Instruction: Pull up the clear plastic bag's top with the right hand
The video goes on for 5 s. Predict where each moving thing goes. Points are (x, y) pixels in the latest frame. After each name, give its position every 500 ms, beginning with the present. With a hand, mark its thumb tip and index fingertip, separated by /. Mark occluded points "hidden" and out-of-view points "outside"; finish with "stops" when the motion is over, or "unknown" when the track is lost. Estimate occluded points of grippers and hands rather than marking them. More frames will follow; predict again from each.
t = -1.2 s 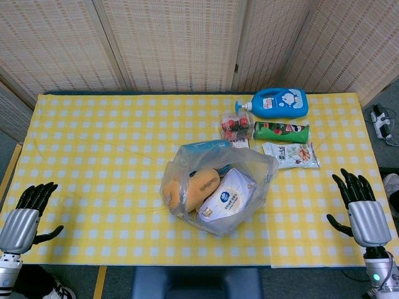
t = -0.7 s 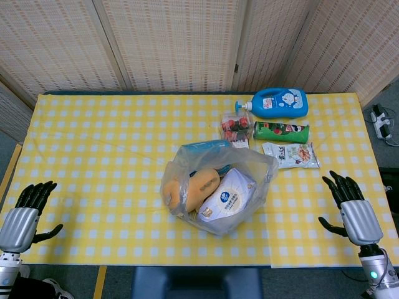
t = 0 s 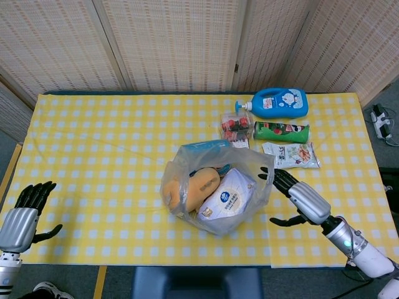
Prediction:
clear plastic bag: (216, 188) (212, 188) (209, 189) (208, 189) (208, 189) (207, 190) (207, 190) (206, 190) stops
white tissue pack: (228, 197) (226, 200) (225, 203) (225, 204) (225, 204) (224, 204) (224, 204) (223, 204) (223, 204) (220, 205) (219, 206)
right robot hand: (270, 219)/(258, 176) (248, 228)/(229, 184) (233, 232)/(211, 187) (220, 235)/(194, 192) (210, 238)/(182, 196) (201, 239)/(172, 198) (195, 240)/(167, 196) (191, 237)/(164, 187) (183, 234)/(156, 183) (178, 228)/(150, 177) (181, 208)/(152, 168)

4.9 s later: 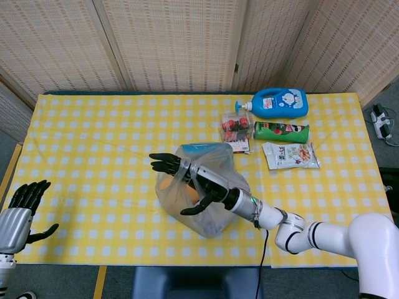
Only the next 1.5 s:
right robot hand: (181, 213)/(152, 168) (183, 186)/(153, 168) (187, 172)/(170, 174) (187, 151)/(182, 165)

